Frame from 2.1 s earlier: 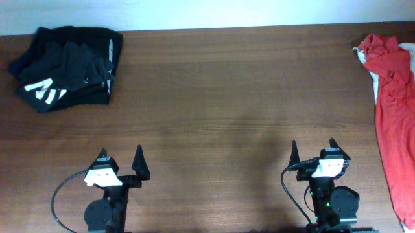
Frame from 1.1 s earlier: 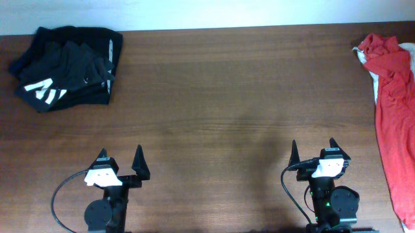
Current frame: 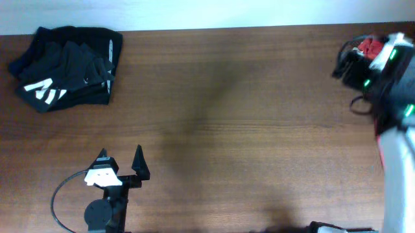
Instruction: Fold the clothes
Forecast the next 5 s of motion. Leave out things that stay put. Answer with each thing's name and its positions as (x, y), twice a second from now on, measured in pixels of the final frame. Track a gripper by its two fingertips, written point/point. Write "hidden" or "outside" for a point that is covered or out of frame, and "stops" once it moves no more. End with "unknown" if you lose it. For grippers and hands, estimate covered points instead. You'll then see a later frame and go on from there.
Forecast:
red T-shirt: (399, 123) (399, 123) (399, 123) (399, 123) (399, 123) (336, 117) (257, 110) (210, 106) (210, 106) (210, 105) (217, 112)
robot's right gripper: (342, 55)/(376, 69) (388, 89)/outside (383, 89)/(404, 95) (381, 89)/(398, 94) (393, 91)/(393, 91) (251, 13)/(251, 13) (198, 104)/(235, 83) (245, 159)/(278, 161) (238, 166)/(254, 169) (258, 154)/(258, 154) (289, 192)/(289, 192)

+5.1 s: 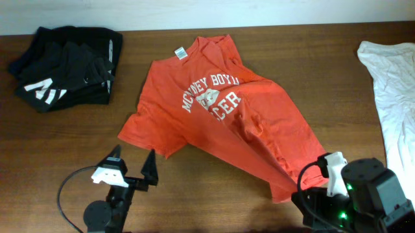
red T-shirt: (219, 114) (220, 114) (220, 115) (217, 124) (211, 146) (202, 122) (202, 122) (202, 122) (203, 122) (205, 124) (210, 129)
robot's left gripper: (118, 148)/(149, 151) (123, 132)/(154, 132) (119, 139)/(135, 135) (89, 121)/(89, 121) (39, 31)/(39, 31) (95, 44)/(125, 35) (93, 153)/(128, 142) (122, 176)/(136, 170) (120, 157)/(120, 157) (121, 159)/(121, 159) (111, 166)/(111, 166)
robot's right gripper: (292, 197)/(292, 197) (293, 194)/(293, 194) (293, 193)/(293, 193) (308, 175)/(308, 175) (378, 60)/(378, 60) (311, 41)/(344, 54) (300, 130)/(336, 143) (292, 139)/(325, 152) (299, 153)/(324, 170) (302, 170)/(302, 171) (340, 167)/(340, 167)

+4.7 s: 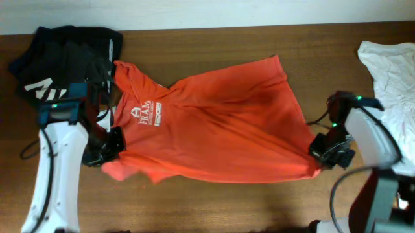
red T-shirt: (209, 128) (210, 129) (215, 112) (211, 107) (213, 132) (209, 131) (210, 131) (210, 130) (211, 126) (210, 116) (209, 109)
robot's left gripper: (120, 156)/(120, 156) (99, 155)/(99, 155) outside (116, 102)/(116, 102) (115, 160)/(115, 160) (100, 152)/(100, 152) (110, 145)/(110, 145) (110, 121)/(127, 114) (125, 113)/(140, 110) (124, 100)/(124, 100) (92, 92)/(119, 81)
robot's right gripper: (320, 169)/(320, 169) (342, 148)/(343, 148) outside (342, 123)/(343, 123) (343, 167)/(343, 167) (309, 192)/(309, 192) (328, 165)/(329, 165) (320, 135)/(347, 155) (301, 124)/(324, 137) (310, 114)/(311, 114) (313, 73)/(342, 85)

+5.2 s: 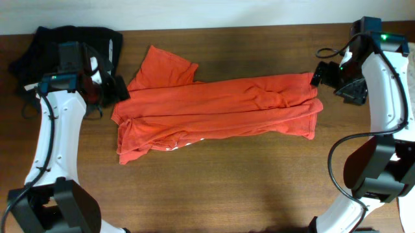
red T-shirt: (209, 107) (209, 107) (208, 107) (200, 105) (199, 105) (199, 103) (201, 102) (201, 103) (203, 112) (210, 130) (210, 131)
robot's left gripper: (97, 106)/(126, 93) (125, 129)/(149, 123) (134, 113)/(134, 113) (118, 102)/(118, 102) (118, 102)/(118, 102) (115, 89)/(115, 89) (105, 98)/(133, 90) (123, 140)/(137, 135) (125, 149)/(125, 149) (97, 171)/(126, 157) (132, 52)/(159, 54)
robot's right gripper: (312, 88)/(343, 101) (306, 103)/(336, 115) (306, 100)/(336, 113) (302, 105)/(322, 115) (297, 107)/(309, 115) (307, 97)/(308, 97) (299, 92)/(324, 107) (283, 127)/(309, 136) (313, 143)/(313, 143) (315, 144)/(347, 157) (313, 108)/(344, 120)

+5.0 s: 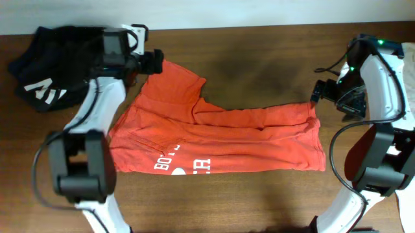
red T-shirt: (210, 131) (210, 132) (211, 132) (213, 134) (219, 141) (223, 149) (220, 153) (216, 154) (193, 161) stops
robot's left gripper: (135, 52)/(161, 54) (158, 75)/(158, 75) (155, 75)/(155, 75) (141, 76)/(141, 76) (125, 120)/(125, 120) (129, 139)/(129, 139) (122, 153)/(141, 149) (156, 142)/(156, 142) (105, 152)/(105, 152) (97, 142)/(122, 126) (99, 142)/(124, 127)
robot's right gripper: (312, 107)/(342, 120) (310, 99)/(334, 107) (303, 103)/(316, 106) (317, 101)/(317, 101) (336, 117)/(336, 117) (337, 133)/(337, 133) (318, 137)/(349, 151) (278, 144)/(279, 144) (273, 118)/(299, 123) (287, 146)/(310, 160) (308, 149)/(309, 150)

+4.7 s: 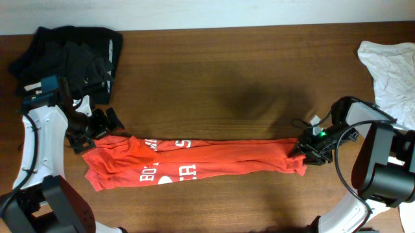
robot's left gripper: (97, 142)/(122, 126) (110, 135)/(136, 123) (109, 137)/(135, 125) (108, 138)/(135, 125) (199, 147)/(199, 147) (209, 147)/(209, 147) (188, 144)/(193, 144) (196, 168)/(197, 168) (198, 146)/(201, 146) (167, 145)/(181, 144) (87, 164)/(111, 147)
robot's right gripper: (290, 156)/(298, 162) (316, 135)/(317, 135) (225, 148)/(225, 148) (201, 163)/(228, 160) (248, 149)/(248, 149) (246, 142)/(246, 142) (249, 136)/(250, 136) (255, 156)/(255, 156) (247, 135)/(248, 135) (258, 123)/(270, 124) (304, 105)/(333, 120)

